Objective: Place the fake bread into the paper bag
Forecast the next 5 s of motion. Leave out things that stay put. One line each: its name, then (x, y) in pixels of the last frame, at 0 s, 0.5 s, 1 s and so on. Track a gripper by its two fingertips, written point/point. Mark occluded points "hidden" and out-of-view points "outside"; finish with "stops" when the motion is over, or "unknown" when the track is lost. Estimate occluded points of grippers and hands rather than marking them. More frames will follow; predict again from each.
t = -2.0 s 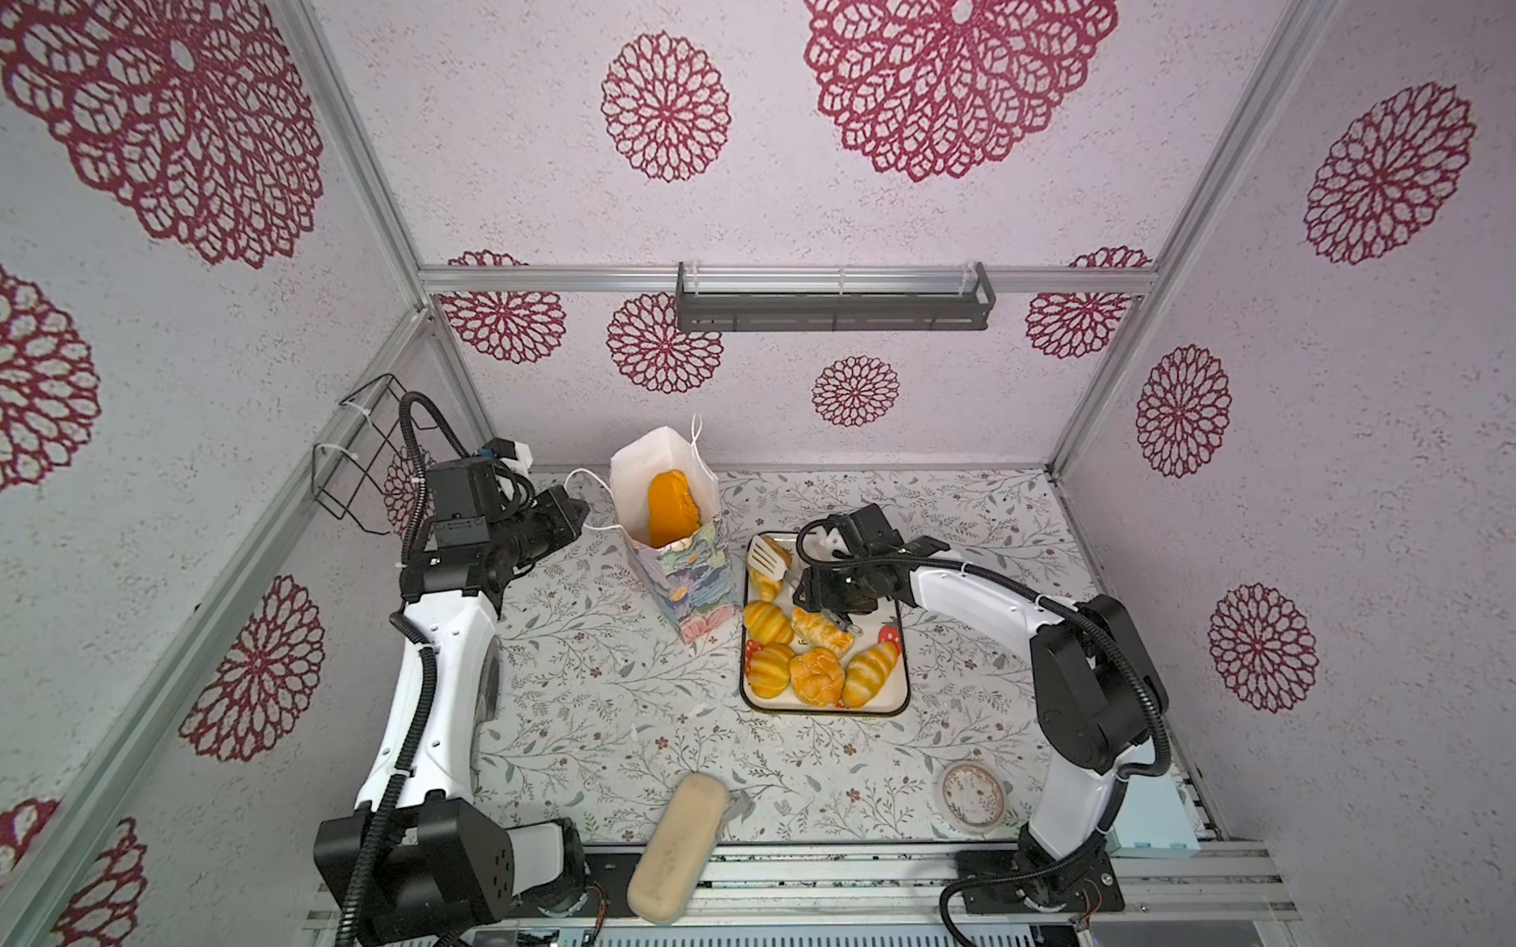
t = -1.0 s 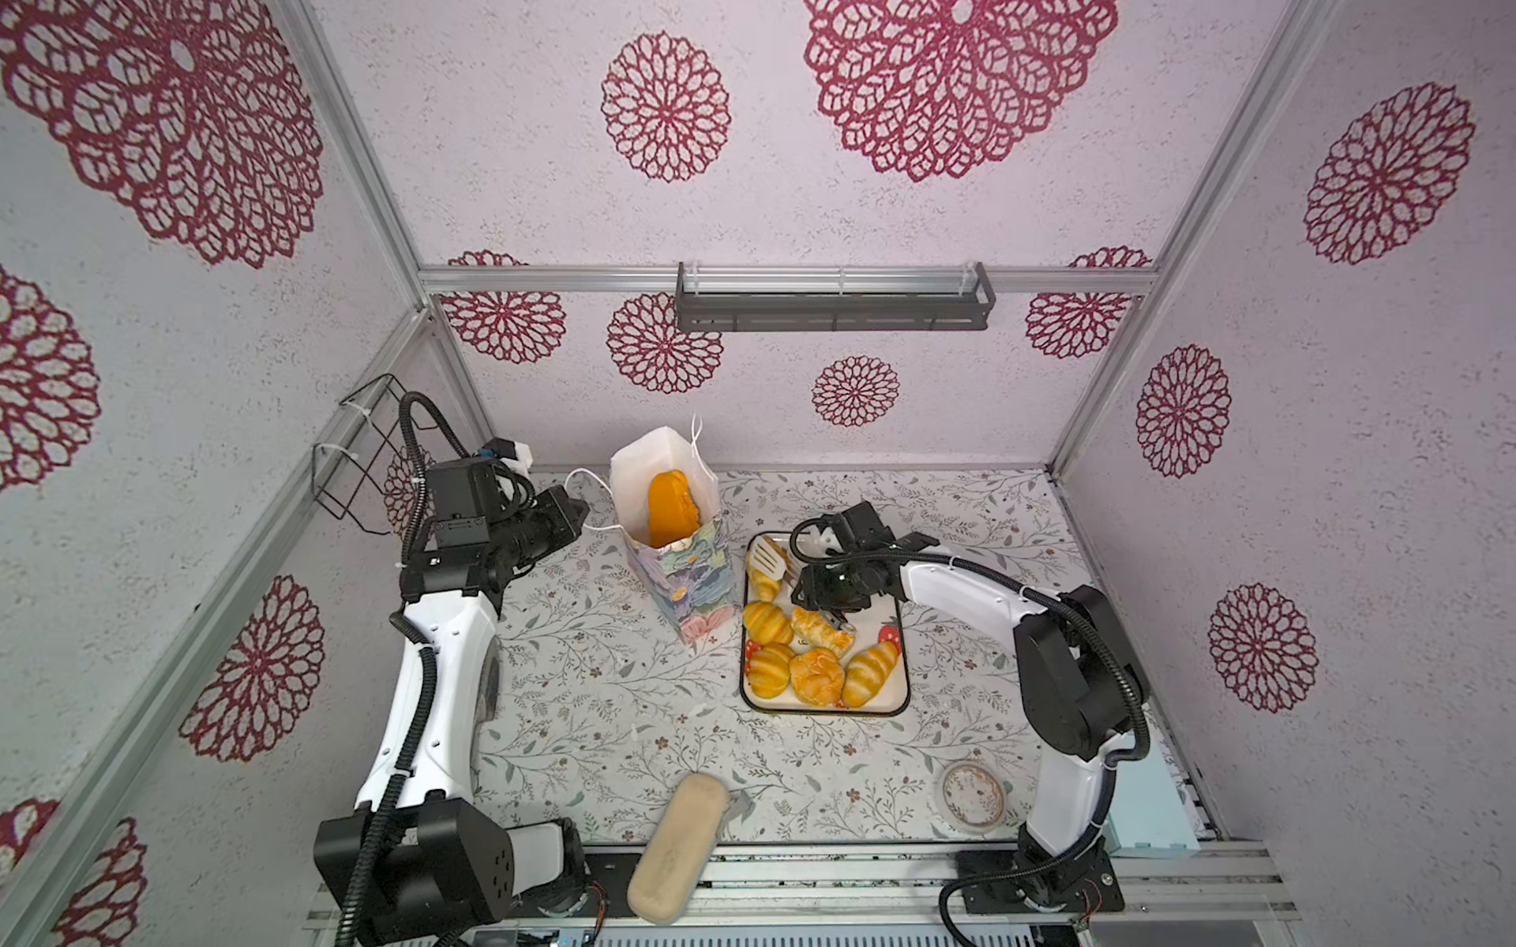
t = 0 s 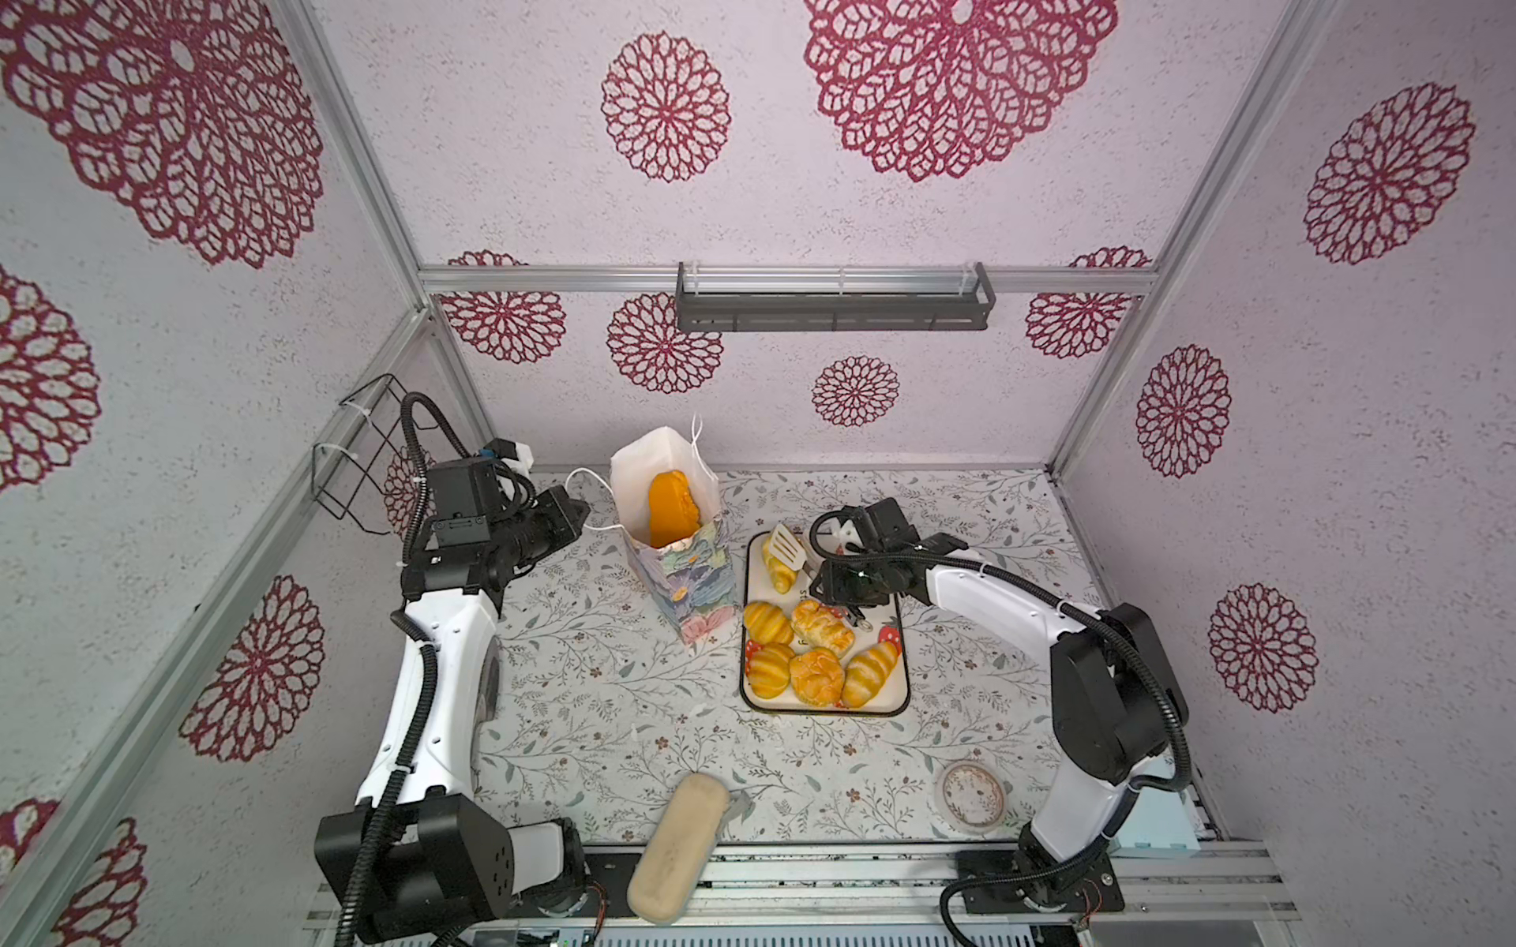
ridged golden bread roll: (779, 566) (786, 544) (792, 523) (792, 498) (774, 485) (741, 483) (706, 483) (676, 483) (659, 487) (659, 496) (662, 518)
robot's right gripper: (812, 590)/(833, 593) (822, 576)/(843, 578) (827, 565)/(848, 567) (831, 545)/(852, 546) (820, 540)/(841, 540) (789, 535)/(810, 532) (759, 537)/(780, 532) (734, 536)/(755, 529) (714, 534)/(735, 527) stops

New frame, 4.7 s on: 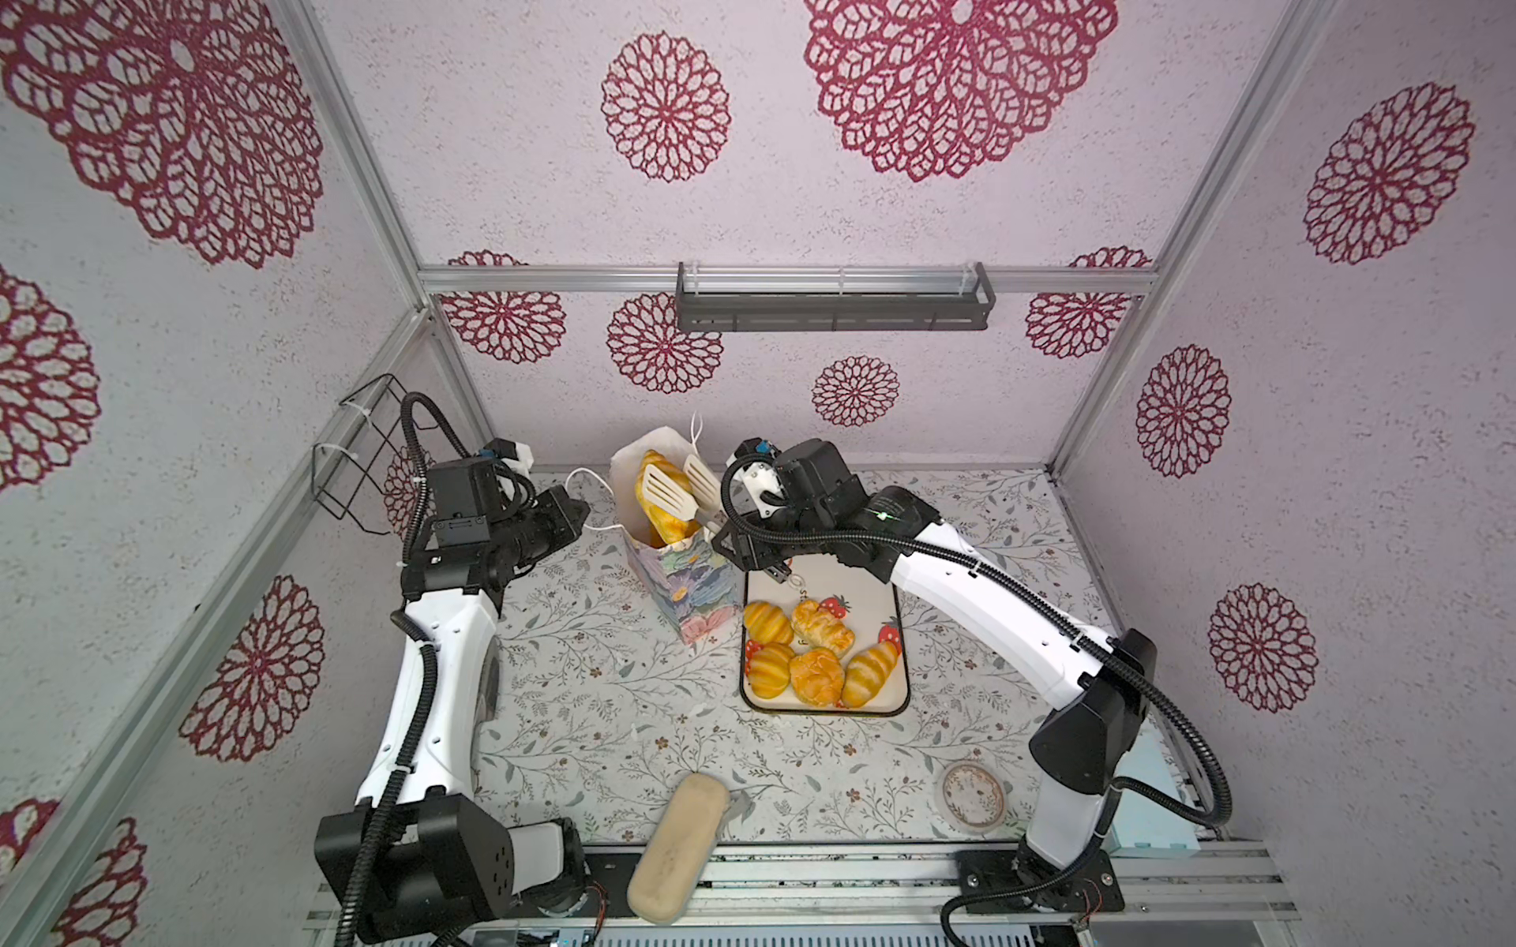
ridged golden bread roll: (661, 500) (663, 530) stops
robot's right gripper: (713, 545)/(740, 536) (711, 546)/(740, 536) (727, 539)/(756, 528) (779, 543)/(810, 533) (826, 569)/(857, 562) (846, 604)/(877, 597) (859, 643)/(889, 636) (863, 658)/(895, 650) (861, 665)/(893, 657) stops

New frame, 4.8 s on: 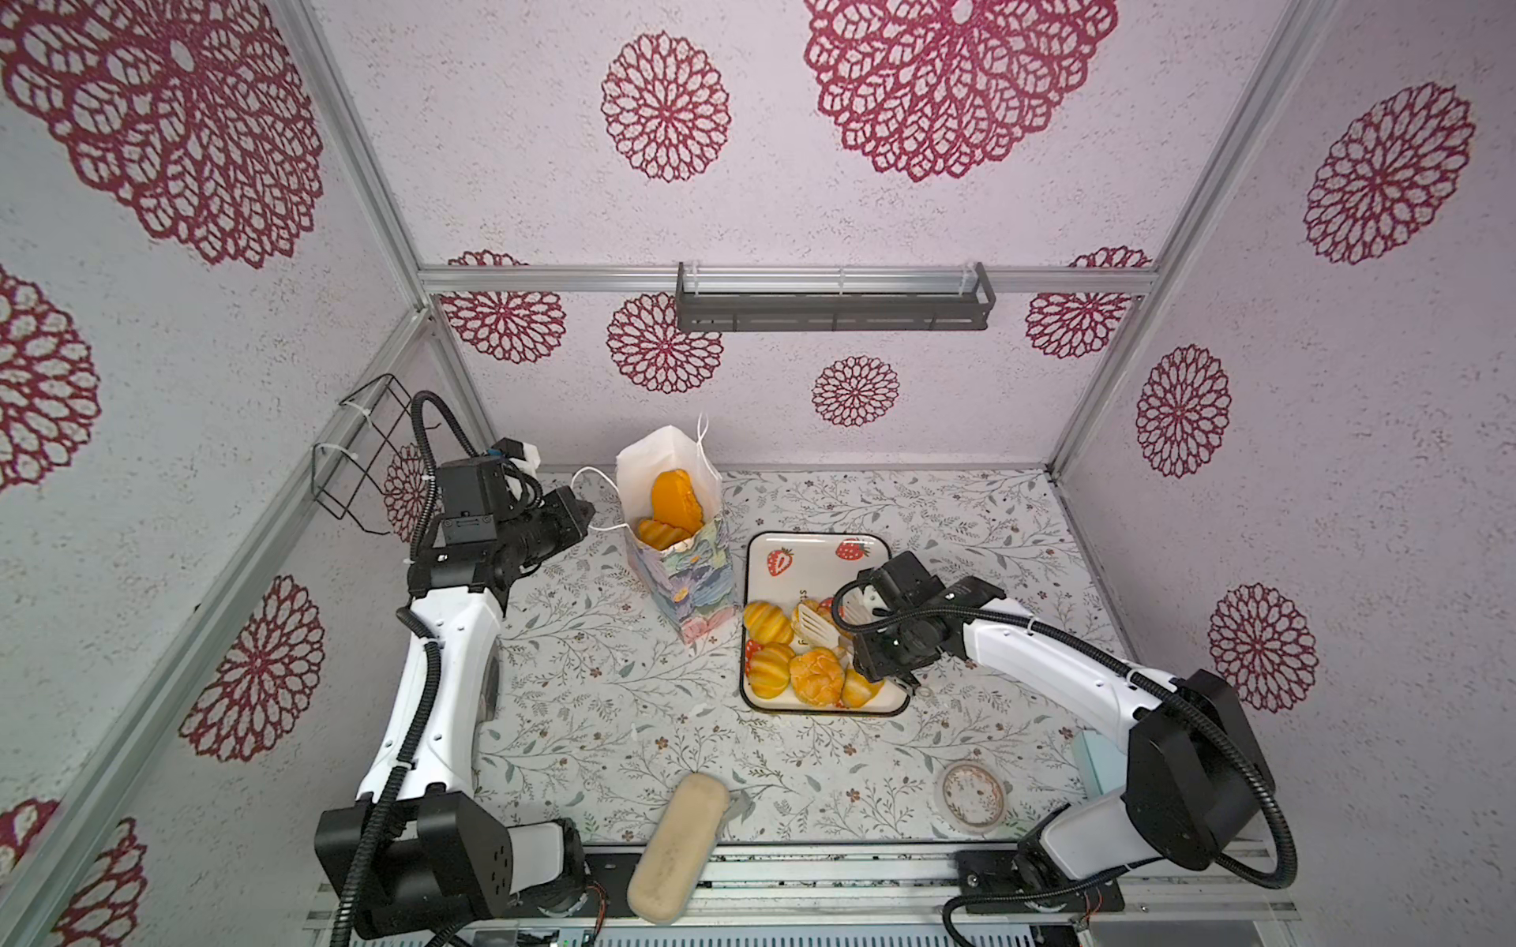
twisted orange bread: (822, 623) (822, 623) (829, 620) (827, 620) (828, 617) (835, 611) (838, 587) (827, 557) (807, 536) (791, 518) (771, 500)
robot's right gripper: (857, 668)/(888, 659) (859, 668)/(885, 661) (864, 666)/(897, 657) (861, 666)/(894, 657) (856, 663)/(885, 654) (863, 659)/(887, 651) (864, 635)/(888, 628) (855, 606)/(879, 599) (841, 590)/(865, 584) (826, 578)/(850, 570) (810, 563)/(834, 554)

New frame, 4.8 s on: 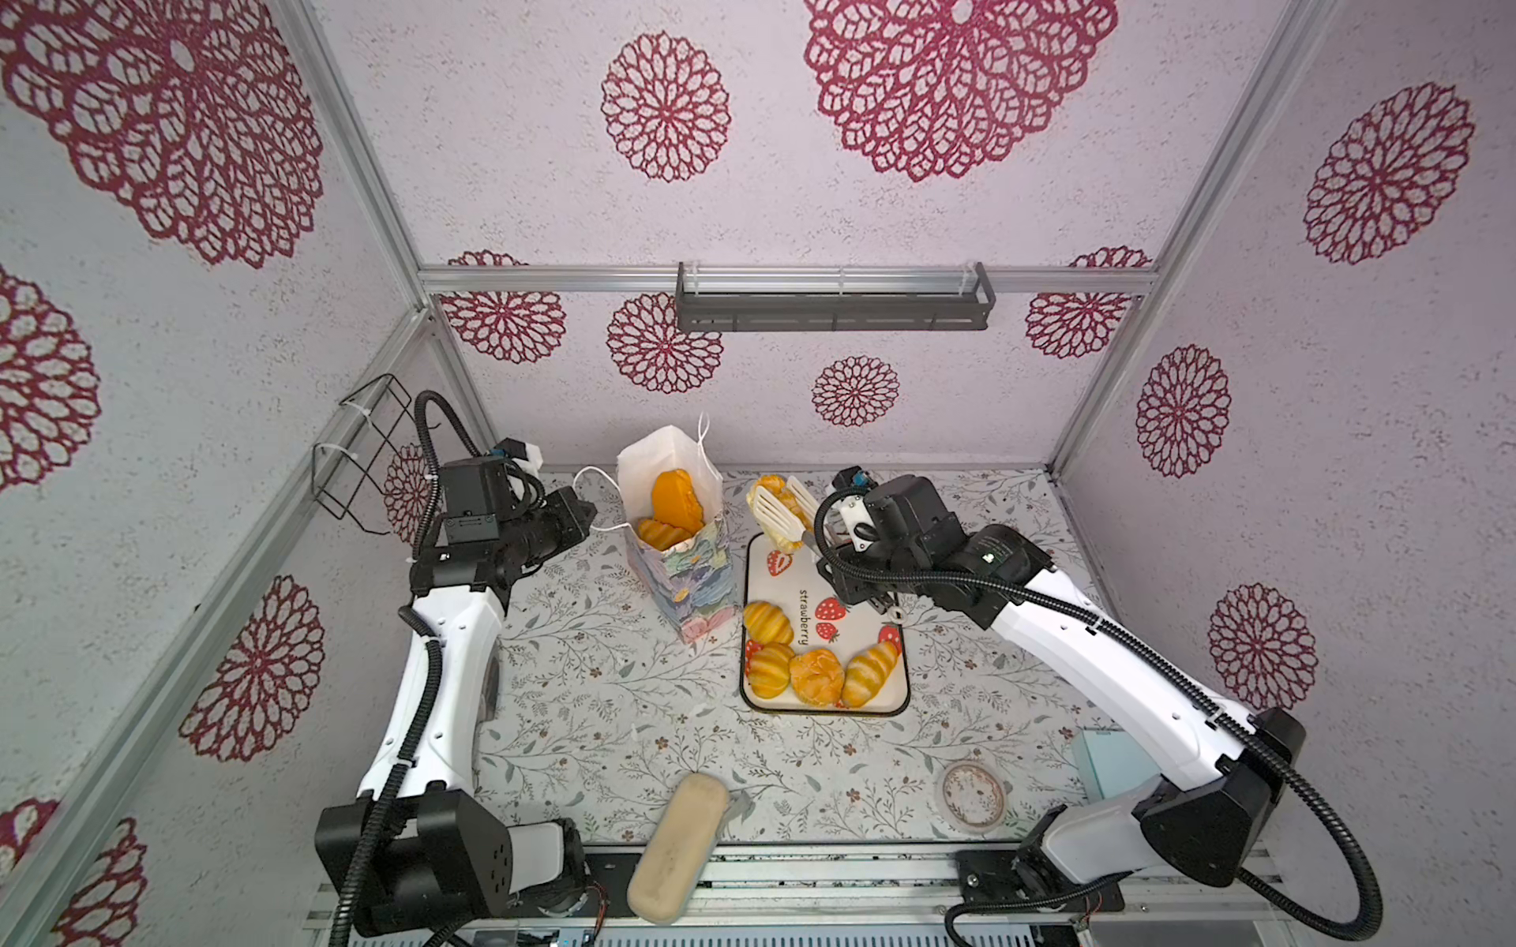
twisted orange bread: (784, 509) (757, 490) (730, 471) (710, 481) (694, 502) (677, 522) stops
robot's right gripper: (819, 569)/(844, 560) (798, 558)/(823, 549) (773, 542)/(797, 531) (736, 525)/(760, 515) (713, 534)/(737, 523) (711, 546)/(739, 532) (721, 542)/(751, 528) (766, 544)/(798, 530) (817, 566)/(850, 558) (854, 601)/(887, 599) (877, 644)/(910, 646)

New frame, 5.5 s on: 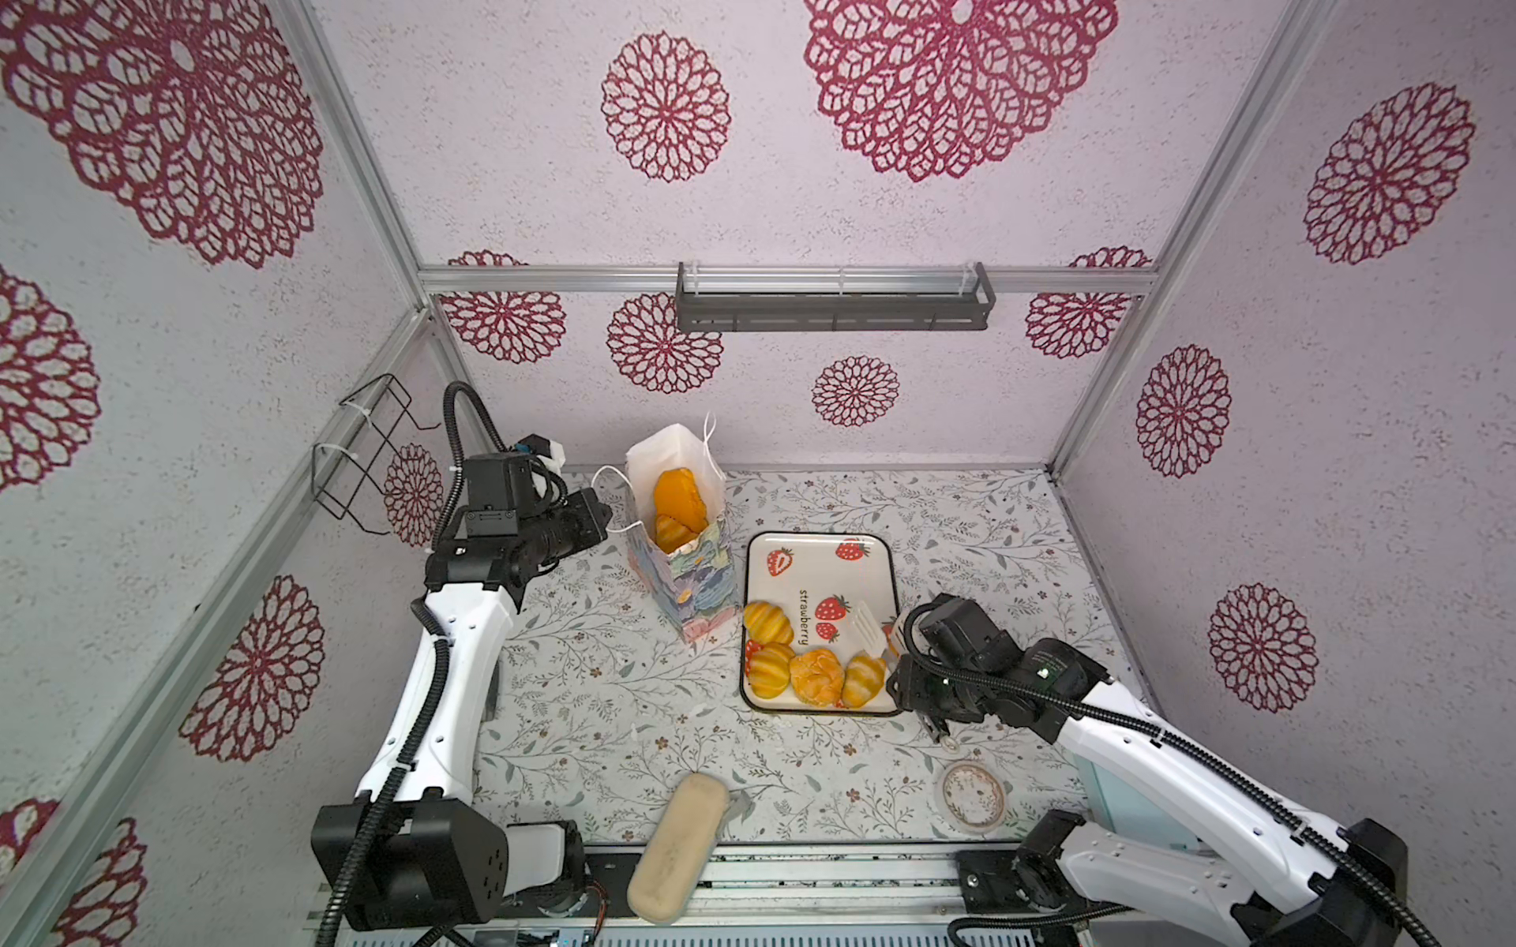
long striped bread roll: (869, 672) (869, 672) (869, 672) (872, 663) (872, 663) (872, 662) (872, 661) (872, 659) (871, 652) (866, 628) (854, 598)
robot's right gripper: (889, 687)/(921, 695) (890, 709)/(922, 721) (885, 705)/(916, 717) (877, 689)/(909, 699) (886, 690)/(918, 700) (883, 697)/(915, 707) (880, 699)/(911, 709) (883, 701)/(909, 708) (889, 695)/(913, 701) (887, 676)/(910, 681) (876, 651)/(898, 656)

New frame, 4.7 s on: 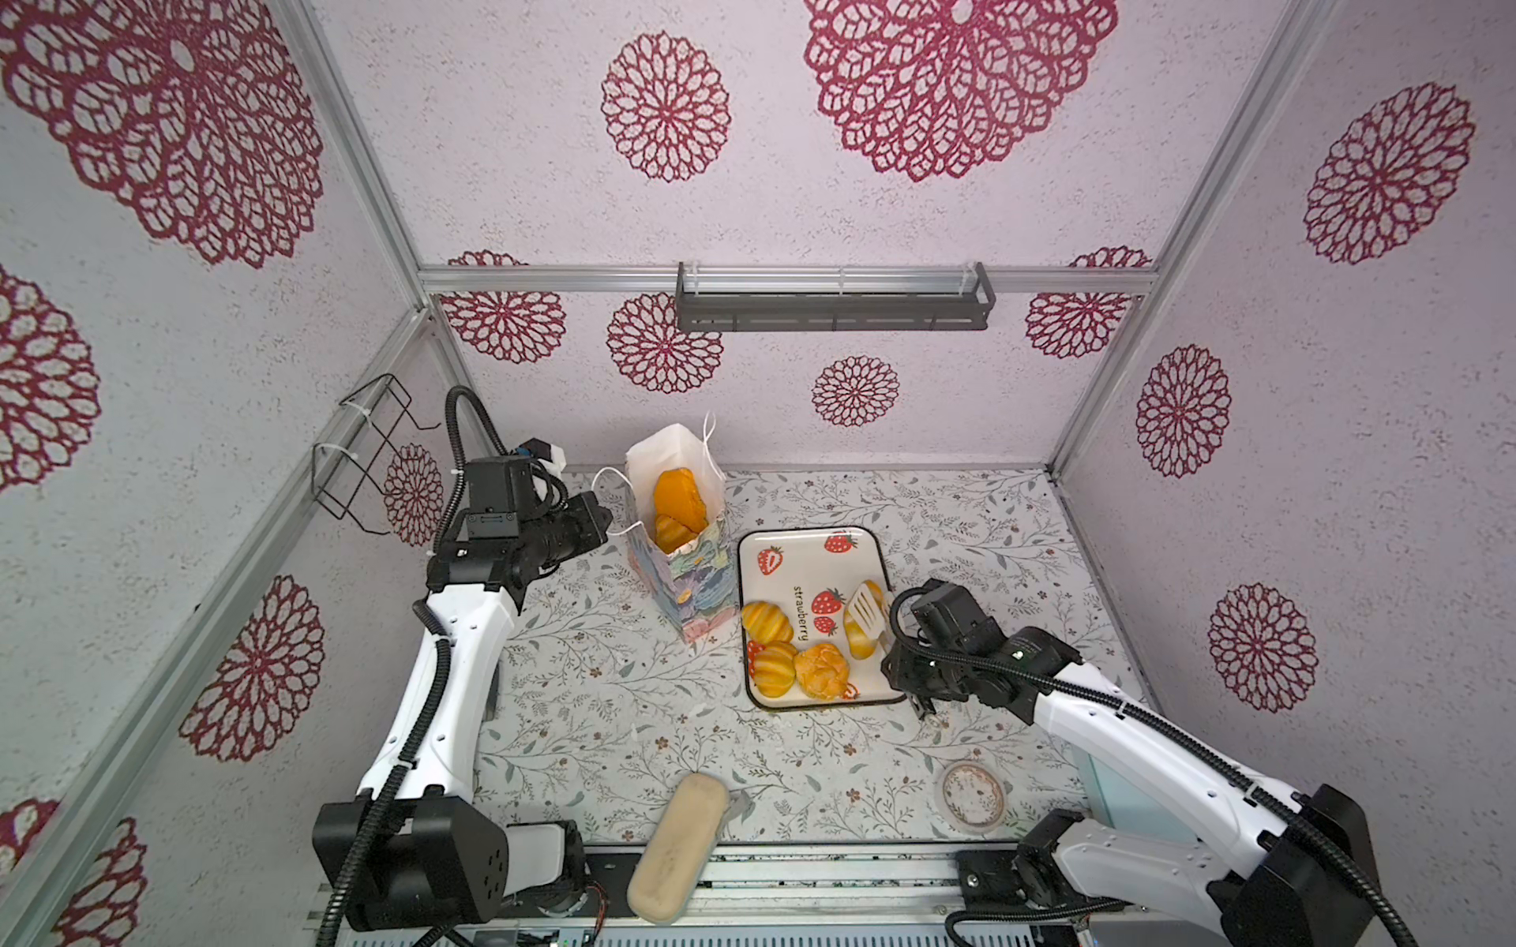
long striped bread roll: (865, 620) (848, 587) (834, 552) (816, 519) (794, 495) (767, 477) (728, 469) (692, 462) (673, 467) (672, 480) (675, 488)
robot's right gripper: (884, 668)/(906, 673) (872, 640)/(893, 645) (862, 613)/(882, 617) (847, 585)/(867, 588) (833, 560)/(852, 562) (806, 546)/(826, 546) (774, 536)/(793, 534) (738, 525)/(758, 522) (721, 533)/(741, 529) (720, 544)/(741, 540) (719, 549)/(745, 544)

